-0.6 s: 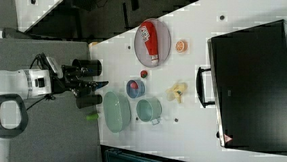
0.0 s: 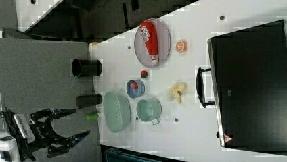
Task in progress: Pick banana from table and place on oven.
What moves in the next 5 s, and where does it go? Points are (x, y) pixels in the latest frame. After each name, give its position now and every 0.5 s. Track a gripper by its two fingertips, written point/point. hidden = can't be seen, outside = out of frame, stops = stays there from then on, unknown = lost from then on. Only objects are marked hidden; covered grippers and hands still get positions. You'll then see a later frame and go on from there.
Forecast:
yellow plush peeled banana: (177, 92) (177, 92) (177, 92) (177, 92) (177, 91) (176, 90) (157, 92) (107, 94) (158, 93) (201, 92) (231, 92)
black two-finger robot gripper: (77, 110)/(90, 131) (113, 99)/(125, 117) (150, 89)/(161, 104) (166, 87)/(178, 101) (173, 88)/(183, 99) (172, 89)/(178, 94) (153, 91)/(159, 96) (104, 91)/(112, 98) (152, 90)/(162, 98) (195, 90)/(205, 99) (228, 90)/(239, 101)

